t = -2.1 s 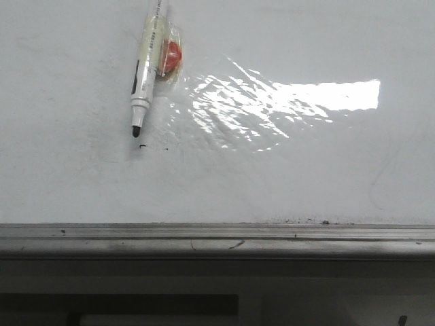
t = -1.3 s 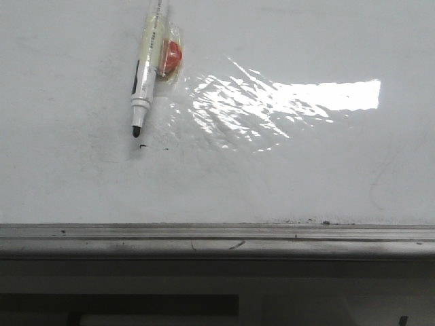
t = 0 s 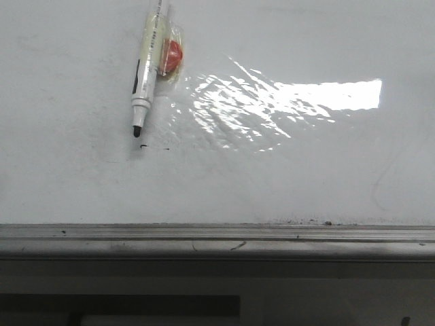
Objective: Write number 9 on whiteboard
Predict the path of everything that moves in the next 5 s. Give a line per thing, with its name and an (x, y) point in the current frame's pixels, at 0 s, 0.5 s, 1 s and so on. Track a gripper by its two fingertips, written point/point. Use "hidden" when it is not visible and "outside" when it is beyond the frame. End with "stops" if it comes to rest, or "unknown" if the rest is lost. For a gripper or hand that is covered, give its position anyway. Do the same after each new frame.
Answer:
white marker with taped red magnet: (151, 56) (151, 56) (155, 56) (158, 105) (152, 106) (140, 106) (123, 81) (118, 43) (179, 52) (302, 5) (301, 18)
left gripper: outside (117, 78)/(73, 96) (173, 94)/(154, 102) (118, 190)/(109, 153) (93, 224)/(94, 161) (94, 227)/(101, 165) (76, 205)/(89, 145) (58, 166)/(73, 107) outside outside outside
right gripper: outside outside outside outside (212, 132)/(235, 75) (147, 90)/(181, 69) (109, 36)/(149, 37) (123, 0)/(160, 0) (153, 0)/(187, 0) outside outside

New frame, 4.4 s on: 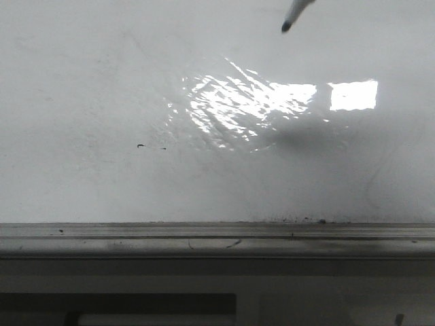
white marker with taped red magnet: (302, 3) (301, 15) (300, 28) (310, 57) (338, 110) (321, 116) (208, 60) (170, 41) (154, 38) (146, 64) (137, 96)
left gripper: outside outside outside outside outside outside (66, 73)/(71, 33) (120, 95)/(122, 56) (170, 126)/(170, 89) (148, 167)/(150, 130) (139, 214)/(136, 179)
right gripper: outside outside outside (308, 24)/(328, 22) (327, 76)/(349, 76) (331, 99)/(355, 96) outside outside outside outside outside

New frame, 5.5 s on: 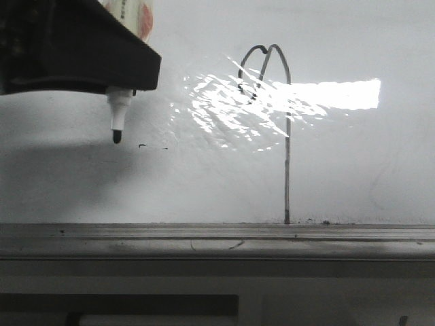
white marker with taped red magnet: (124, 35) (182, 62) (154, 57) (144, 57) (141, 61) (136, 64) stops
left gripper: (158, 73)/(136, 81) (207, 103)/(185, 107) (180, 96)/(162, 109) (173, 97)/(155, 112) (190, 87)/(154, 117) (186, 90)/(127, 125) (140, 97)/(83, 125) outside outside outside outside

